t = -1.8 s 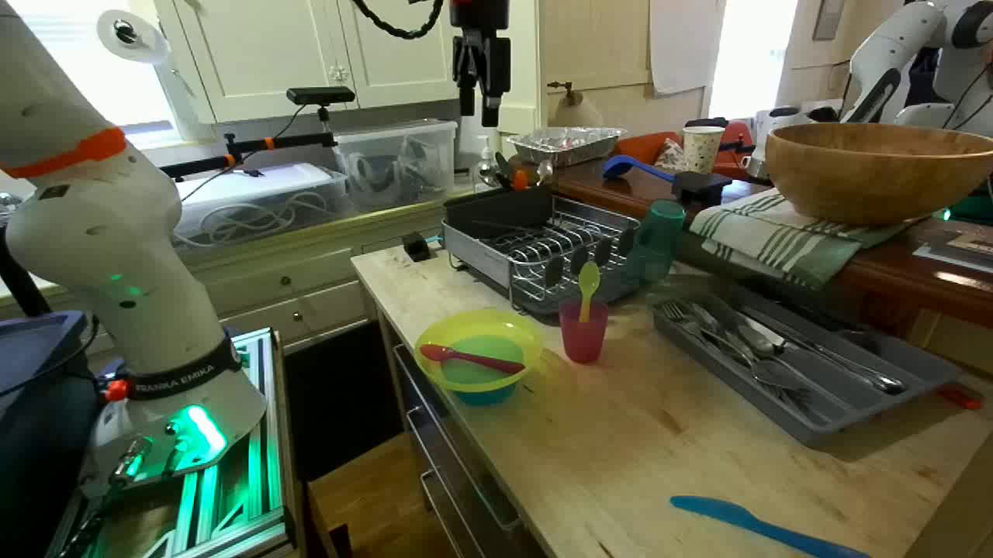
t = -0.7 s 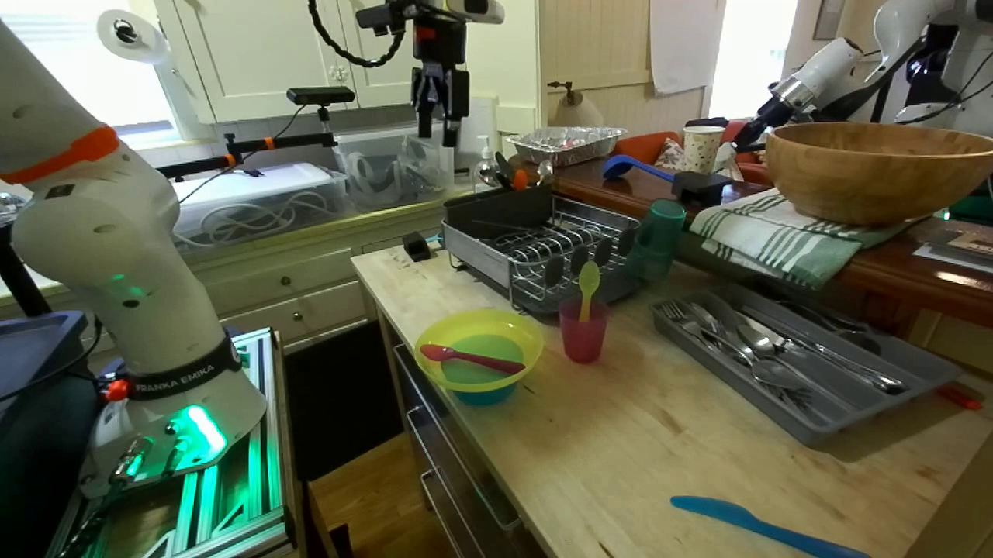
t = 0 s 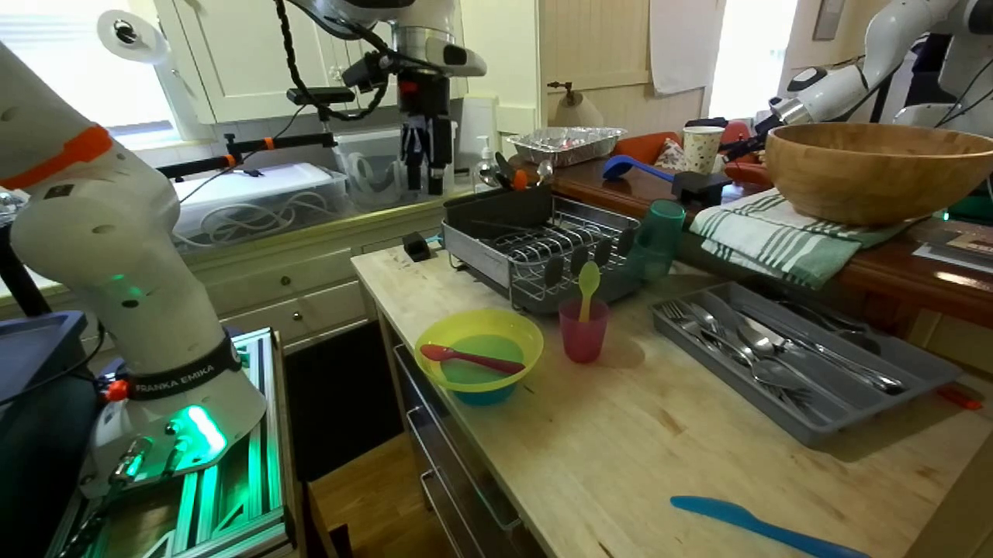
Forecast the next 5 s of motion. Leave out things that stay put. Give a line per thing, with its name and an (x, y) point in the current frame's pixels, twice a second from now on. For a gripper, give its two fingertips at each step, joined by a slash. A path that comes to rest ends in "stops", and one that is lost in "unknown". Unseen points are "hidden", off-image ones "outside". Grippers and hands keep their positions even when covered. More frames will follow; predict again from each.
gripper: (435, 194)/(415, 190) (436, 202)/(416, 197) (441, 204)/(423, 198) (452, 230)/(434, 222) (451, 262)/(433, 255) (447, 270)/(431, 263) (446, 282)/(432, 281) (461, 296)/(446, 298) (471, 307)/(455, 311) (475, 318)/(459, 324) (476, 333)/(466, 336)

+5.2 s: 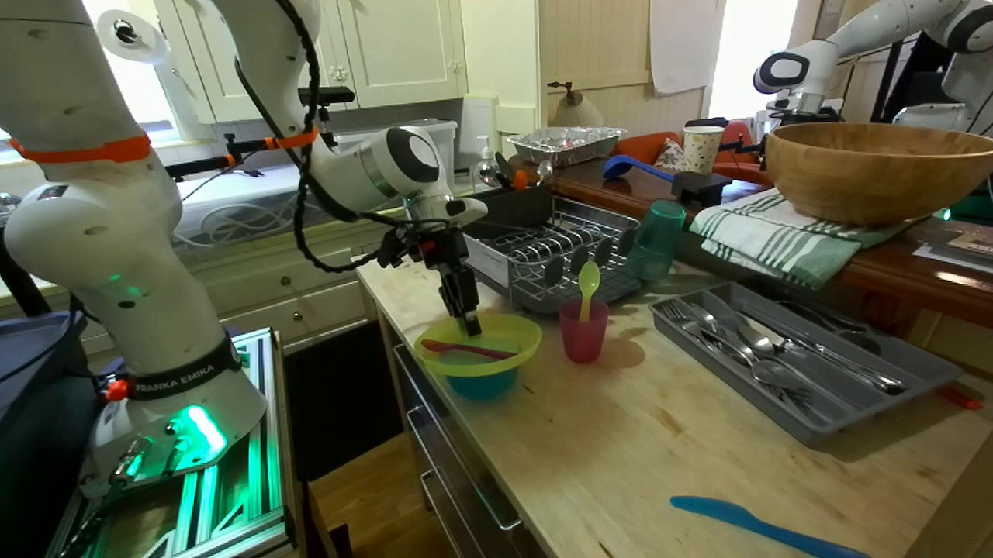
yellow plastic plate: (478, 344) (487, 351) (495, 353) (494, 353) (487, 343) (493, 354) (511, 380) (516, 383) (524, 391) (561, 414) (590, 444)
red plastic spoon: (469, 349) (477, 357) (485, 358) (484, 358) (476, 346) (482, 360) (498, 386) (502, 391) (511, 398) (547, 424) (575, 455)
gripper: (477, 333)/(471, 336) (485, 329)/(482, 330) (492, 323)/(490, 324) (491, 322)/(489, 324) (487, 314)/(486, 316) (498, 317)/(497, 318) (518, 331)/(518, 332) (522, 334)/(522, 334) (532, 340)/(532, 341) (564, 357)/(563, 357) (585, 384)/(584, 382)

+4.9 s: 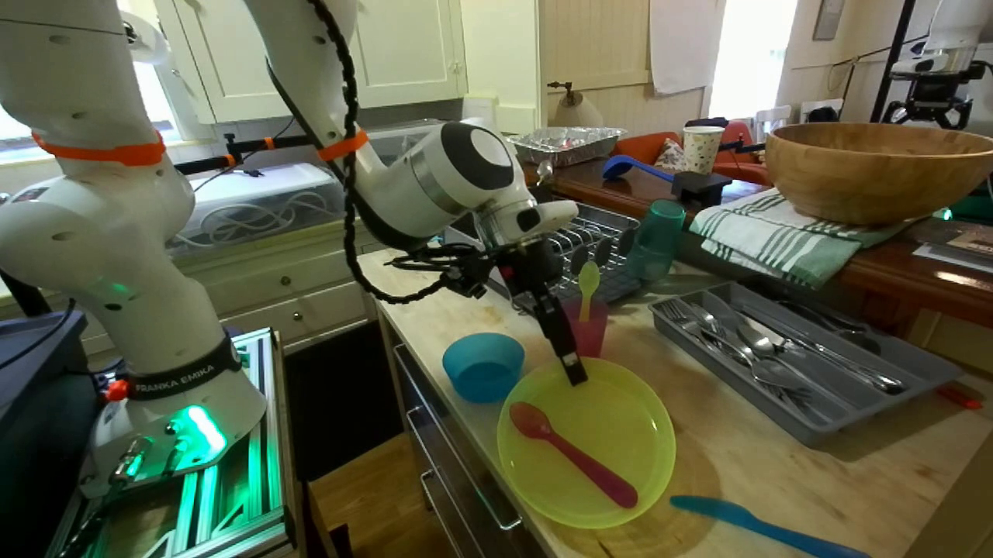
yellow plastic plate: (586, 442) (613, 457) (626, 467) (627, 477) stops
red plastic spoon: (571, 453) (597, 471) (609, 478) stops
gripper: (582, 381)/(581, 379) (606, 393)/(605, 391) (620, 397)/(616, 392) (626, 386)/(618, 375) (629, 371)/(628, 358) (611, 326)/(613, 309) (607, 279)/(607, 258) (596, 273)/(596, 248) (598, 279)/(599, 252) (598, 284)/(598, 273) (598, 286)/(598, 278)

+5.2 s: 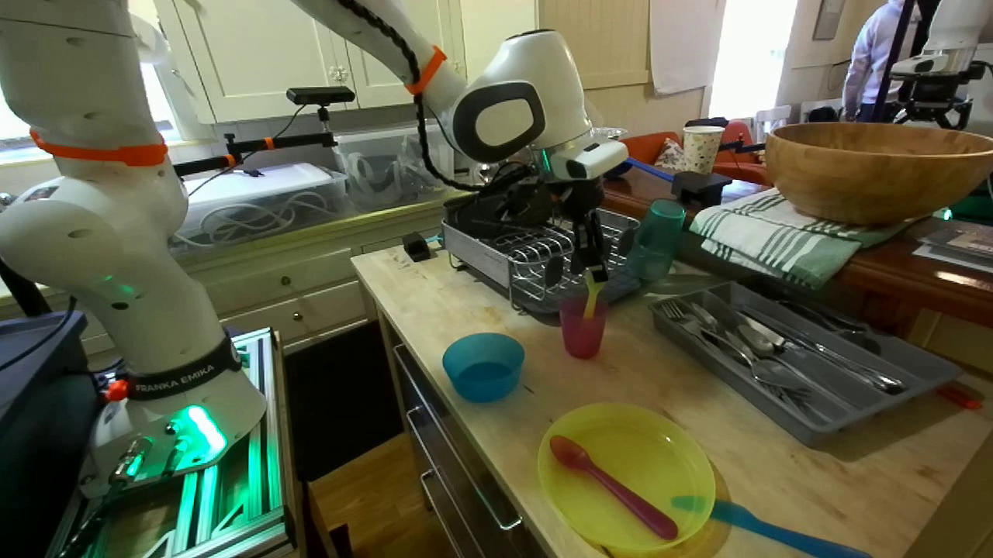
yellow-green plastic spoon: (590, 304) (596, 292) (603, 279) (605, 267) (605, 256) (607, 287) (610, 318) (618, 354) (629, 394) (645, 416) (657, 425)
gripper: (602, 281)/(602, 277) (608, 277)/(608, 274) (617, 257)/(617, 254) (617, 229)/(617, 227) (611, 214)/(610, 213) (601, 244)/(598, 245) (593, 274)/(589, 276) (591, 315)/(586, 318) (600, 348)/(595, 350) (615, 374)/(610, 377) (630, 379)/(624, 382)

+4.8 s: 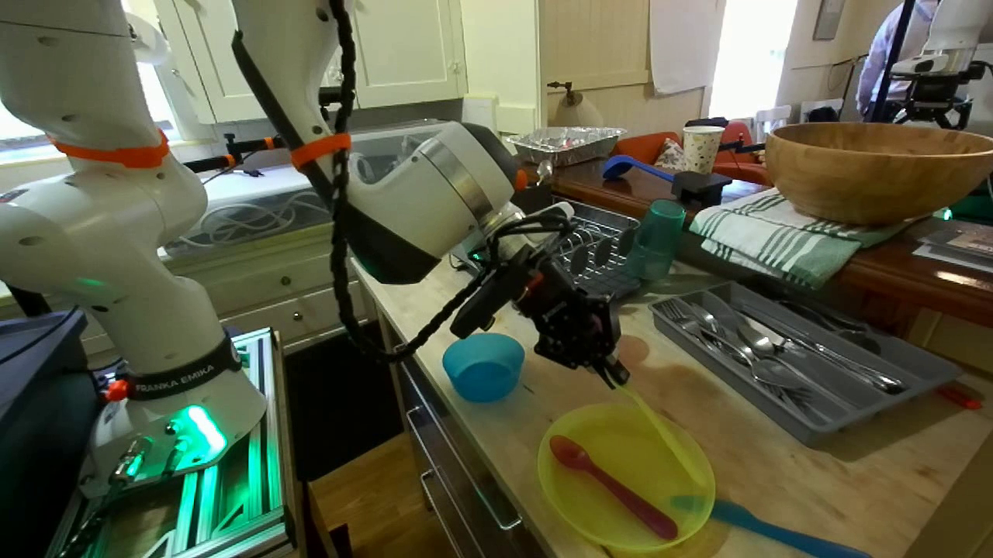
yellow-green plastic spoon: (655, 425) (660, 427) (653, 445) (648, 460) stops
gripper: (624, 379)/(619, 382) (632, 381)/(627, 384) (645, 375)/(614, 392) (650, 362)/(606, 386) (637, 389)/(604, 390) (600, 426)/(596, 407) (577, 467)/(595, 436) (582, 491)/(609, 454) (595, 506)/(622, 472) (602, 505)/(628, 472) (617, 487)/(624, 479)

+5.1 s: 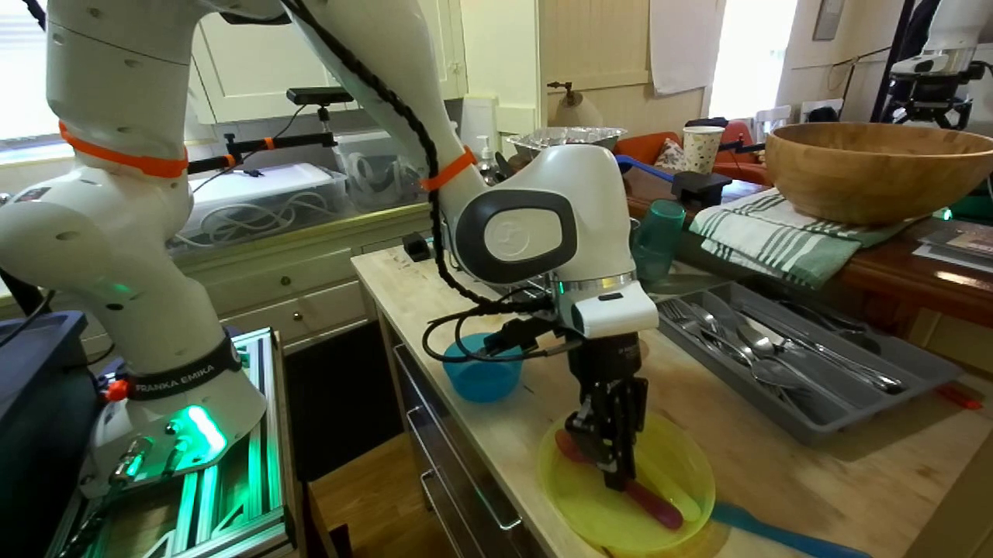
red plastic spoon: (618, 477) (629, 461) (640, 445) (641, 445) (613, 493) stops
gripper: (617, 487)/(625, 478) (621, 486)/(627, 479) (629, 468)/(634, 461) (666, 379)/(668, 374) (658, 273)/(657, 272) (612, 354)/(628, 339) (586, 408)/(622, 376) (580, 432)/(620, 398) (587, 505)/(629, 454) (593, 527)/(631, 469) (603, 535)/(638, 480)

